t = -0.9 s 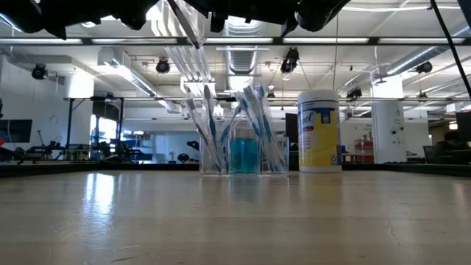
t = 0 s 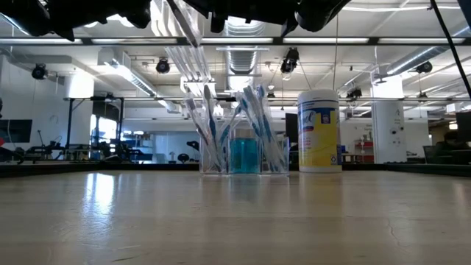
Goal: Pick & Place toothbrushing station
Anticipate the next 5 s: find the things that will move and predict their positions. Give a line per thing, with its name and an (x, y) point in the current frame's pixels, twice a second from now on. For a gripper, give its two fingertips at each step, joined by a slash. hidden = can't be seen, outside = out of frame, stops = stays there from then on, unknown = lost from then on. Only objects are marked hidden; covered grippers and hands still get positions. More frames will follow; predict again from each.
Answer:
wrapped purple toothbrush: (175, 4) (148, 5) (121, 6) (103, 21) (110, 55) (115, 69) (117, 36) (159, 27) (196, 84) (206, 109) (210, 124)
robot's left gripper: outside outside outside outside (110, 45)/(109, 44) (113, 62)/(112, 61) (114, 34)/(113, 33) (156, 9)/(155, 9) (198, 68)/(198, 68) (210, 89)/(211, 89) (217, 116)/(217, 116)
robot's right gripper: outside outside outside (276, 14)/(276, 15) (303, 36)/(303, 36) (308, 43)/(308, 43) (308, 41)/(308, 42) stops

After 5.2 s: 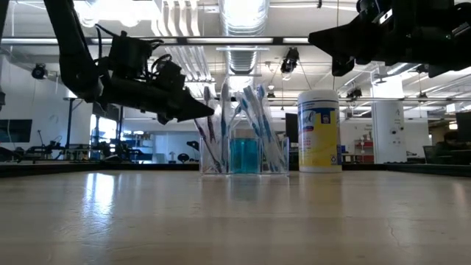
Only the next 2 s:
robot's left gripper: (216, 114)/(217, 113) (206, 97)/(208, 94) (156, 49)/(152, 46) (112, 19)/(112, 19) (106, 39)/(106, 39)
robot's right gripper: (307, 38)/(307, 39) (307, 38)/(307, 39) (309, 30)/(309, 30) (341, 9)/(341, 9) (360, 26)/(360, 26)

